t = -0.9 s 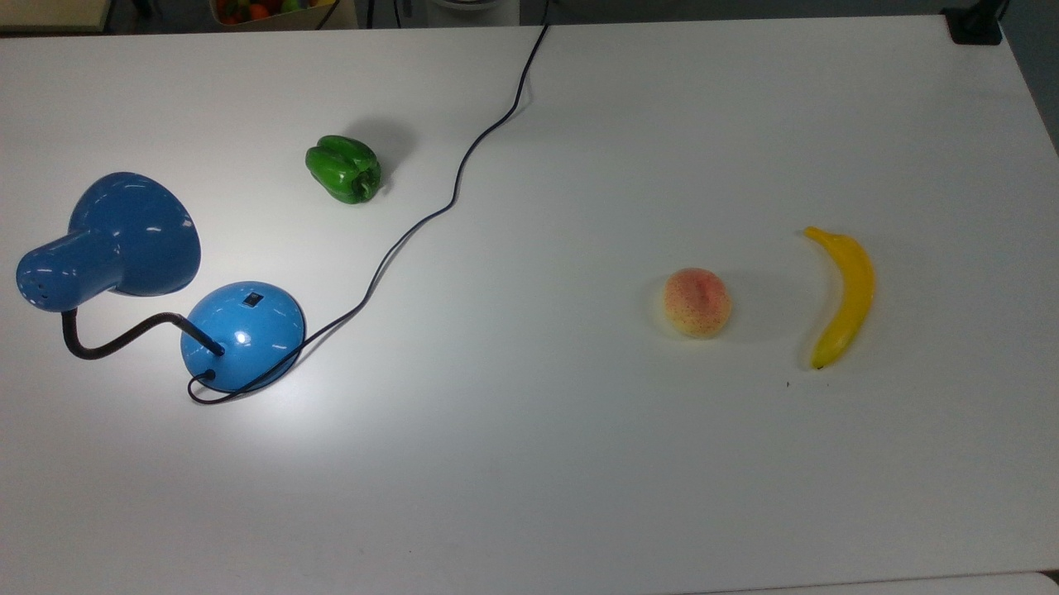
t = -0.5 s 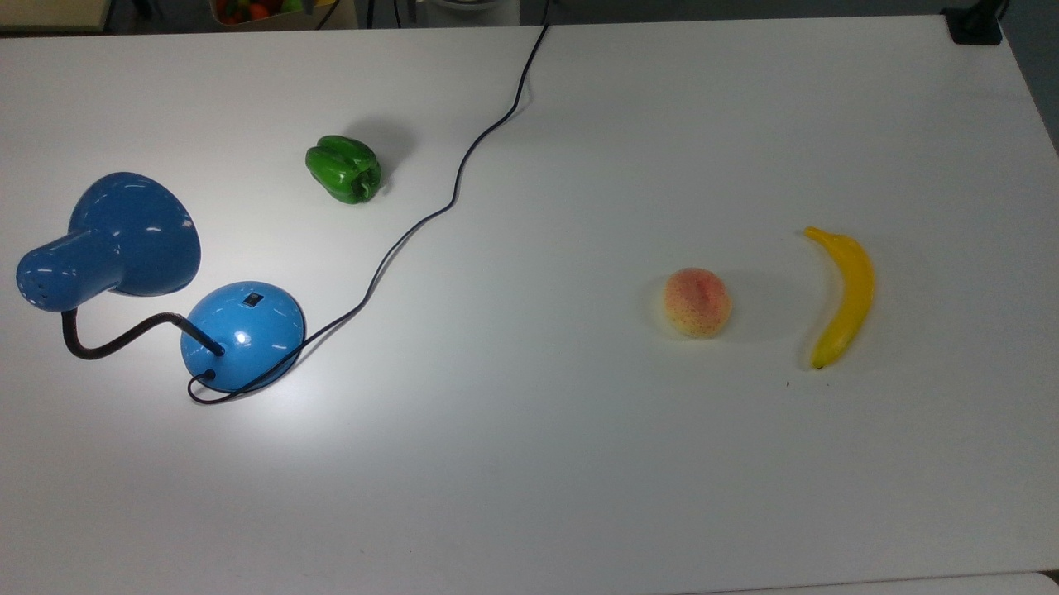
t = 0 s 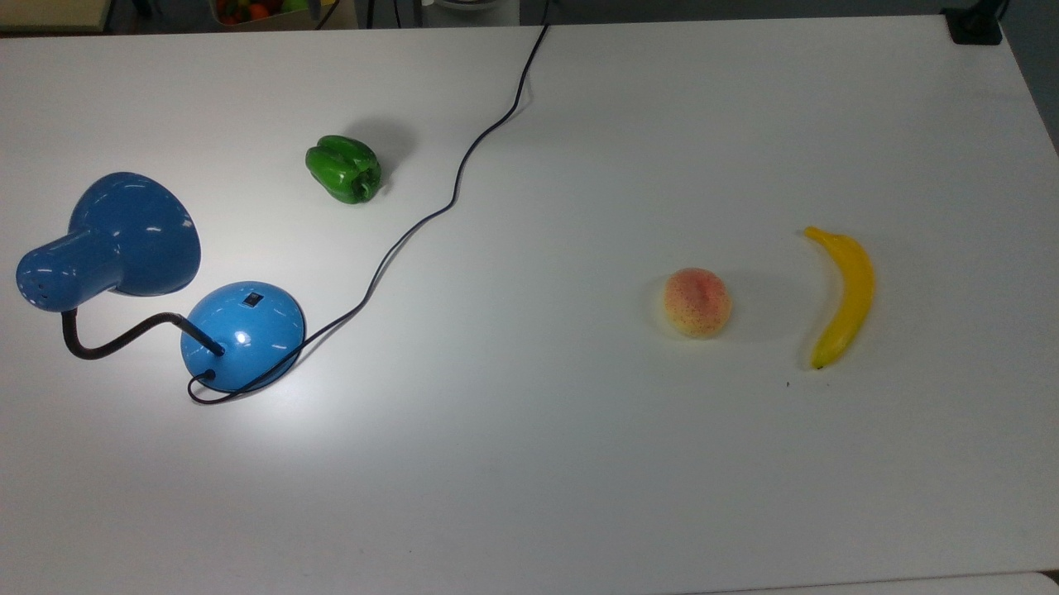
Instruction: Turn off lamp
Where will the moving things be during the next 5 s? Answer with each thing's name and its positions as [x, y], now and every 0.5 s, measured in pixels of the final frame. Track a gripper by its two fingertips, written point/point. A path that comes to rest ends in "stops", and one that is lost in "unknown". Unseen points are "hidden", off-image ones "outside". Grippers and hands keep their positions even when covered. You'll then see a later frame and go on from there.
gripper: [318, 15]/[411, 20] [327, 26]/[406, 30] [368, 35]/[369, 35] [365, 43]/[366, 43] [335, 107]/[336, 107] [317, 153]/[317, 153] [290, 198]/[291, 199] [276, 237]/[277, 237] [263, 273]/[264, 273] [256, 294]/[257, 294] [257, 298]/[257, 298]

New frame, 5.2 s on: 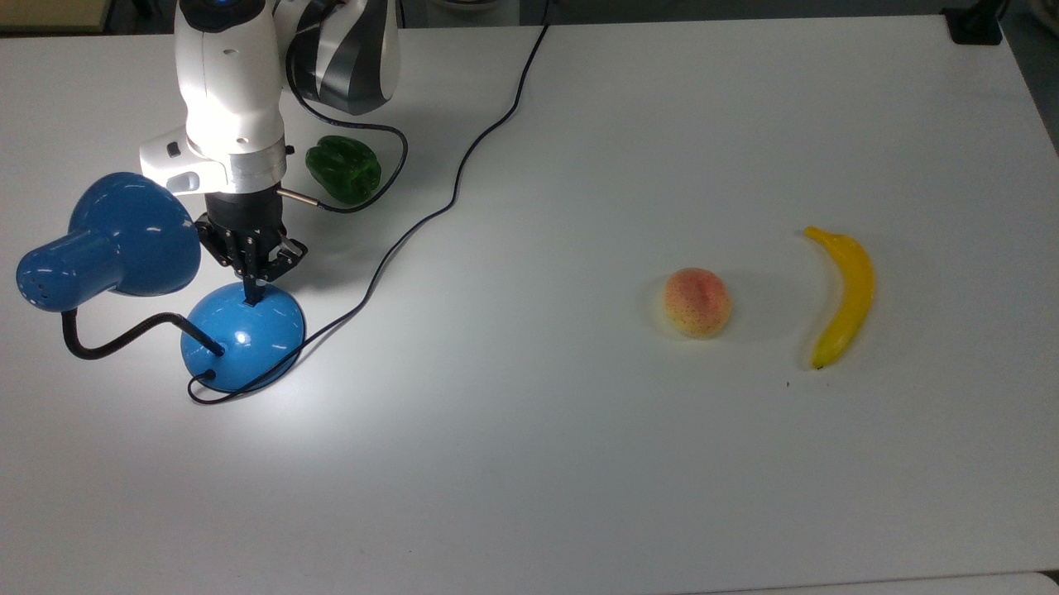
gripper: [257, 298]/[258, 298] [263, 292]/[264, 292] [278, 270]/[279, 270] [333, 212]/[334, 212] [406, 121]/[407, 121] [449, 43]/[450, 44] [422, 11]/[464, 13] outside outside [355, 4]/[448, 4] outside/[421, 2]

